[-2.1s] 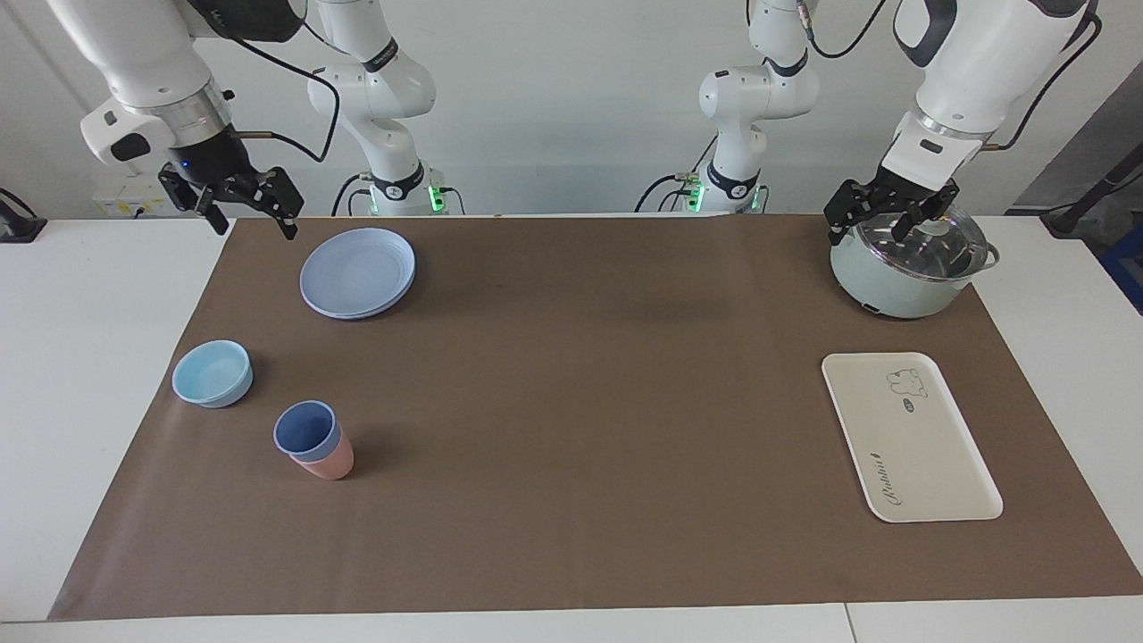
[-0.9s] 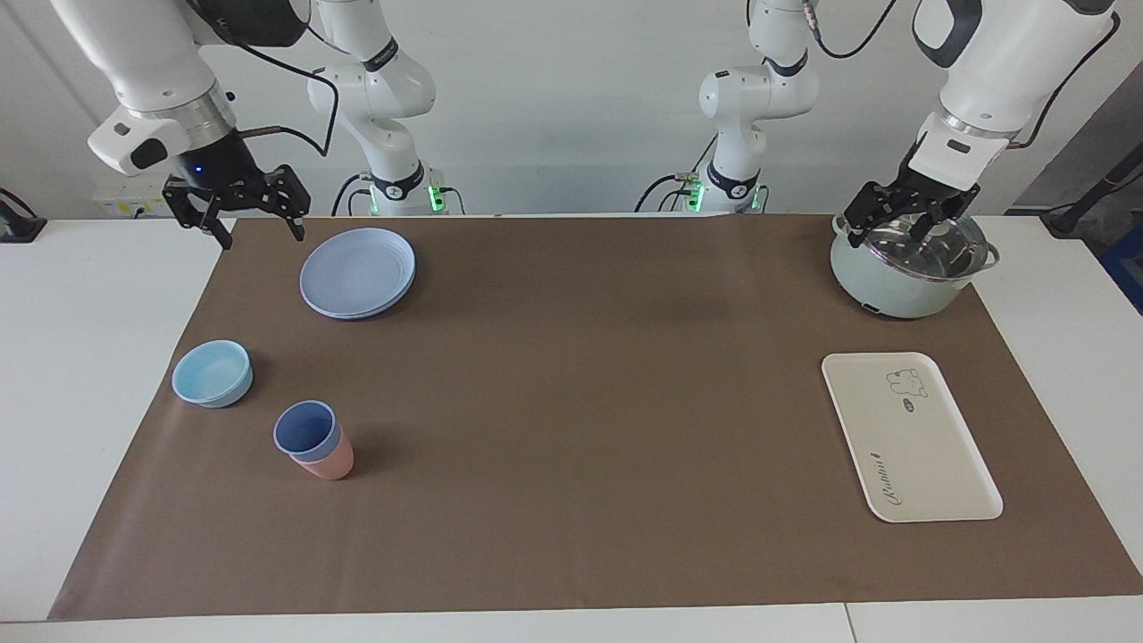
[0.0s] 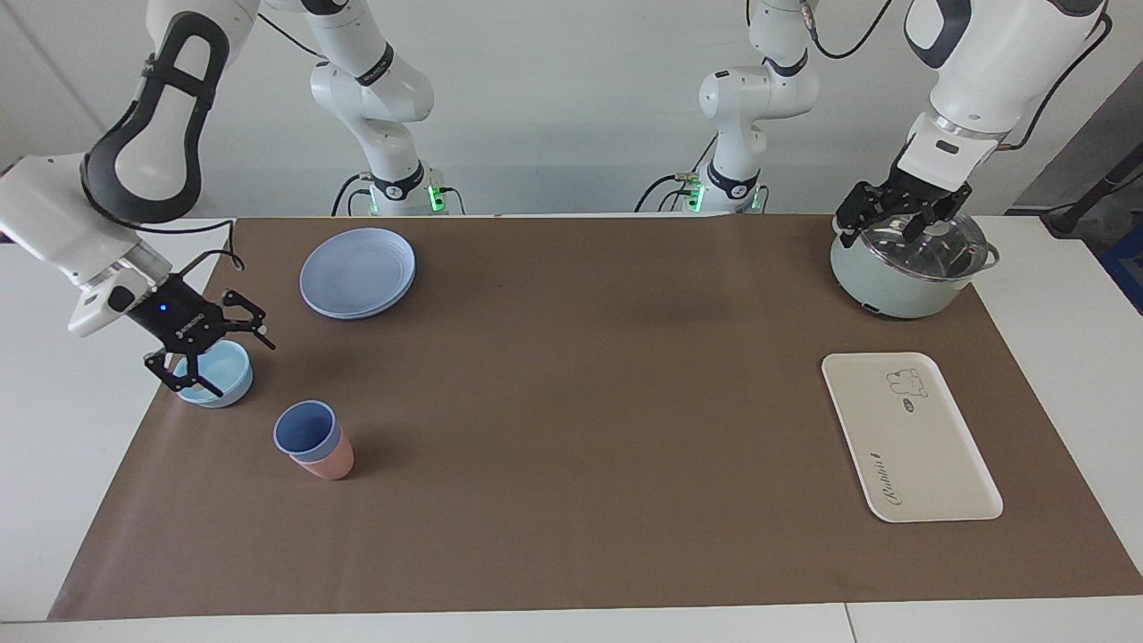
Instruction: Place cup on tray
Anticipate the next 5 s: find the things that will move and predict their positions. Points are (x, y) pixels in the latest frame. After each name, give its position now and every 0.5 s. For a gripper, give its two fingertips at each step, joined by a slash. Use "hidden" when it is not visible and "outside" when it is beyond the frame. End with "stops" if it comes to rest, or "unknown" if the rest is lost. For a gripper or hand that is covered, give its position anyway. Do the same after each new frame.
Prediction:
robot's right gripper: (223, 393)/(271, 350) (268, 441)/(306, 395) (285, 453)/(321, 405) (291, 457)/(326, 409) (291, 466)/(327, 417) (301, 472)/(338, 423) (307, 475)/(344, 426) (311, 477)/(347, 428) (321, 480)/(355, 435) (321, 480)/(353, 438) (312, 471)/(349, 428)

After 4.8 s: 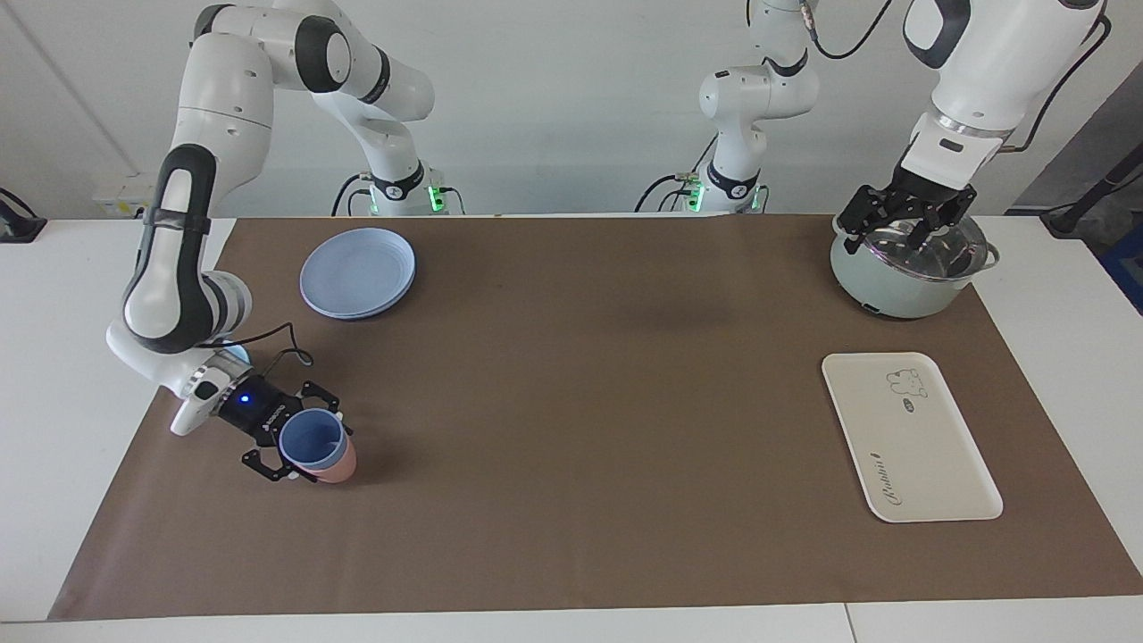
blue cup: (318, 443) (327, 409) (381, 396) (466, 381) (531, 359) (537, 356) (538, 357) (536, 356) (573, 365) (672, 384) (849, 406)
pink cup: (325, 450) (332, 414) (377, 394) (458, 377) (521, 355) (528, 354) (529, 355) (526, 355) (524, 355) (516, 357) (463, 382)
robot's left gripper: (852, 251)/(911, 246) (819, 255)/(873, 260) (719, 299)/(761, 307) (628, 345)/(663, 347) (569, 379)/(599, 376) (557, 382)/(583, 379) (548, 365)/(563, 363) (553, 363)/(557, 363) (574, 367)/(578, 367) (727, 391)/(730, 390) (934, 414)/(938, 413)
robot's right gripper: (315, 477)/(349, 434) (324, 445)/(366, 401) (386, 419)/(433, 384) (448, 398)/(495, 370) (491, 380)/(537, 357) (501, 376)/(546, 353) (500, 376)/(545, 354) (496, 377)/(541, 355) (495, 378)/(541, 356) (495, 379)/(539, 356) (420, 420)/(469, 389)

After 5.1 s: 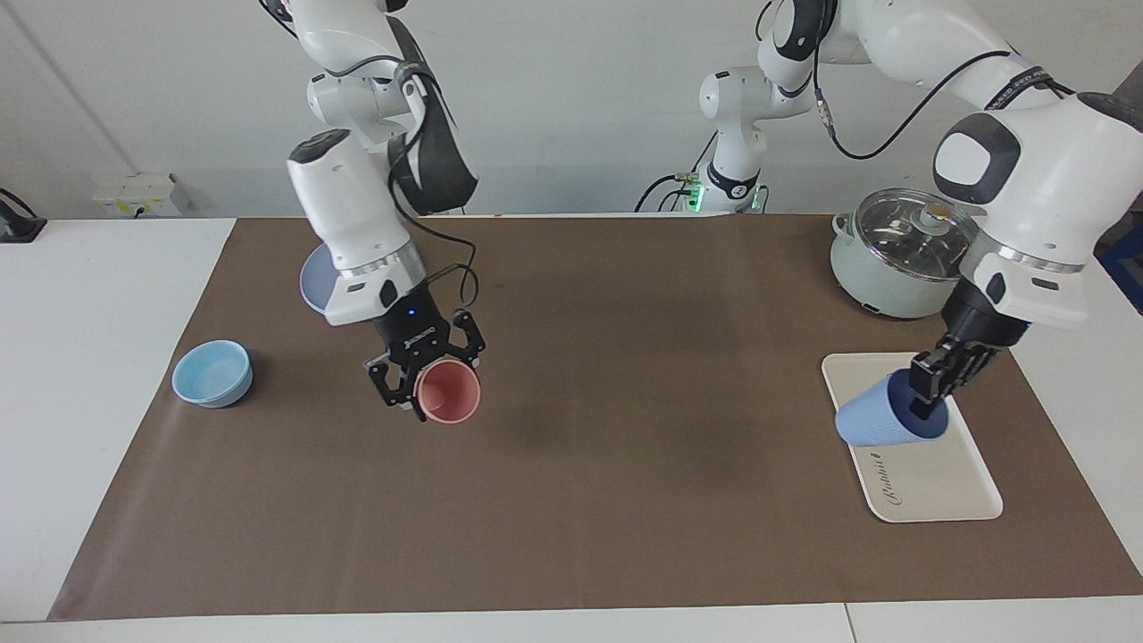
blue cup: (889, 411) (971, 412) (942, 441) stops
pink cup: (446, 389) (375, 422) (348, 452) (343, 443) stops
robot's left gripper: (964, 419)/(968, 418) (1001, 416)/(1005, 415) (966, 441)/(970, 440) (958, 441)/(988, 433) (910, 392)/(965, 387) (833, 312)/(896, 308) (827, 242)/(889, 238) stops
robot's right gripper: (404, 427)/(452, 393) (358, 463)/(400, 422) (341, 484)/(376, 441) (340, 467)/(368, 424) (344, 464)/(371, 421) (344, 462)/(372, 420) (337, 463)/(369, 414) (332, 461)/(365, 411) (311, 432)/(354, 379) (303, 396)/(363, 359) (259, 311)/(327, 307)

